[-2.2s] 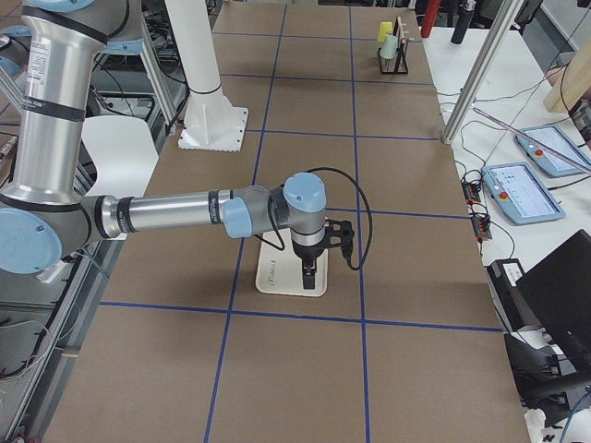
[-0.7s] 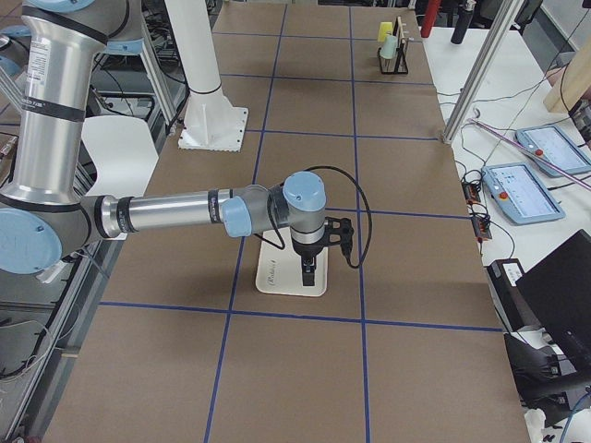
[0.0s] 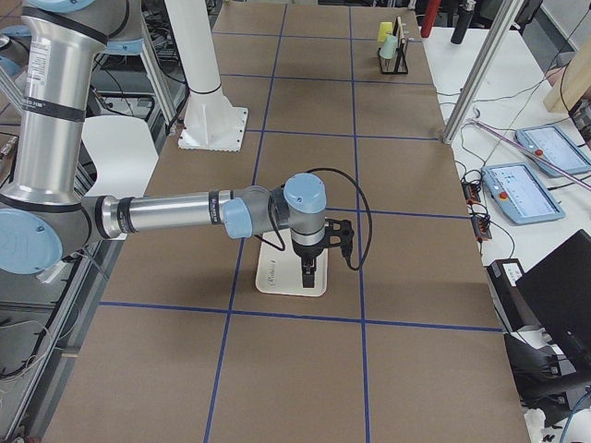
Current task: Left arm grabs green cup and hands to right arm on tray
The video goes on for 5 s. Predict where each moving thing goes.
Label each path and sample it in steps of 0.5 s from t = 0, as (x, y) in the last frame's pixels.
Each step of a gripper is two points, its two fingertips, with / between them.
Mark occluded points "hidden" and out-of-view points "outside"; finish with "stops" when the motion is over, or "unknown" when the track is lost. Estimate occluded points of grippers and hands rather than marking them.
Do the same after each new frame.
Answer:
pale green cup: (389, 47) (389, 47) (389, 47) (389, 47) (389, 47) (389, 47) (389, 47) (389, 47) (392, 39) (395, 29) (379, 36)
robot's left gripper: outside/(350, 7) (368, 12)/(367, 21) (380, 22)/(379, 32) (383, 31)/(383, 41) (383, 35)/(383, 45) (383, 39)/(383, 49) (385, 40)/(384, 50) (385, 41)/(385, 52) (386, 42)/(386, 50) (392, 24)/(393, 32) (383, 14)/(384, 21)

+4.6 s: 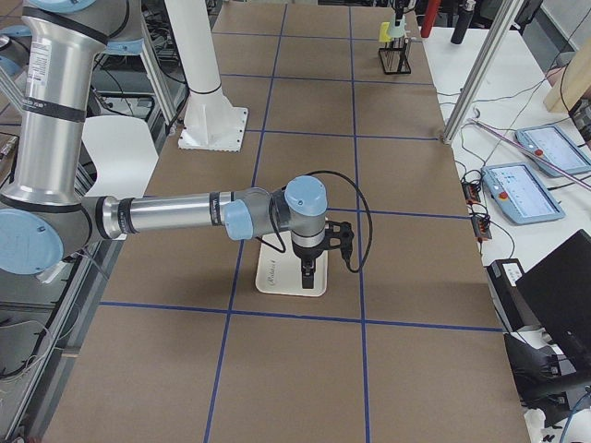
pale green cup: (396, 27) (376, 38) (355, 49) (338, 54) (328, 47) (318, 40) (310, 36) (304, 33) (298, 32) (295, 35) (292, 38)
robot's left gripper: (392, 21)/(392, 29) (380, 16)/(382, 23) (350, 42)/(355, 47) (329, 56)/(336, 55) (319, 51)/(327, 43) (310, 45)/(319, 33) (301, 37)/(311, 23) (290, 39)/(300, 25) (291, 35)/(302, 21) (287, 38)/(298, 24) (283, 43)/(295, 29)
robot's right gripper: (310, 255)/(309, 284) (312, 246)/(313, 276) (325, 217)/(330, 245) (334, 175)/(336, 202) (332, 124)/(329, 151) (318, 87)/(316, 115) (303, 63)/(299, 90) (298, 50)/(294, 76) (293, 42)/(289, 66) (292, 42)/(289, 66) (291, 44)/(288, 60)

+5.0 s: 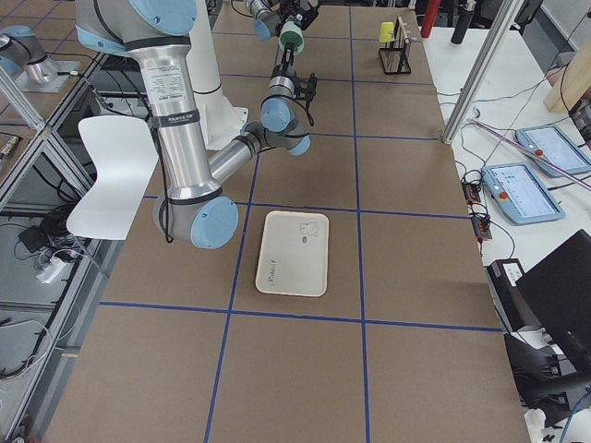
pale green cup: (292, 38) (294, 50) (296, 61) (298, 74) (311, 121) (325, 165) (337, 194) (333, 216) (326, 223) (317, 228) (309, 233)
robot's left gripper: (283, 43)/(295, 28) (283, 46)/(295, 31) (285, 48)/(298, 28) (301, 43)/(312, 24) (325, 45)/(329, 35) (337, 31)/(338, 33) (333, 19)/(330, 28) (326, 11)/(323, 19) stops
robot's right gripper: (291, 44)/(288, 60) (289, 49)/(289, 53) (291, 54)/(291, 55) (296, 83)/(296, 84) (304, 127)/(304, 128) (328, 180)/(328, 181) (337, 206)/(337, 207) (344, 229)/(344, 231) (327, 232)/(327, 233) (312, 237)/(312, 238) (308, 238)/(308, 239)

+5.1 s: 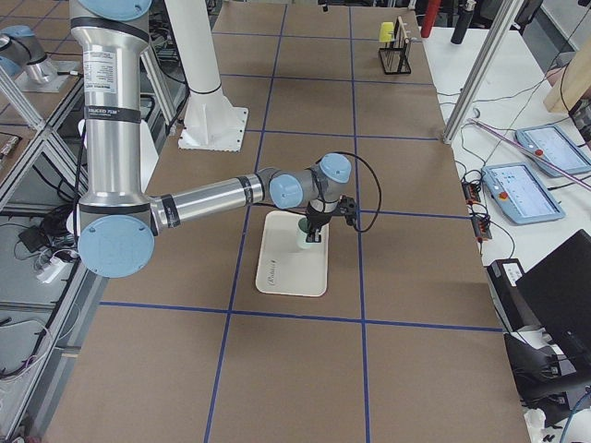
robot's left gripper: (325, 8)/(323, 15) (325, 7)/(323, 15) (324, 6)/(322, 13) outside/(314, 4) outside outside/(313, 1) outside/(325, 2) outside/(322, 2) stops
robot's right gripper: (308, 240)/(308, 241) (310, 231)/(311, 244) (320, 210)/(321, 236) (314, 232)/(314, 261) (297, 251)/(296, 283) (297, 252)/(297, 283) (307, 242)/(309, 272) (313, 238)/(315, 267) (309, 247)/(308, 277) (301, 259)/(298, 288) (299, 266)/(296, 296)

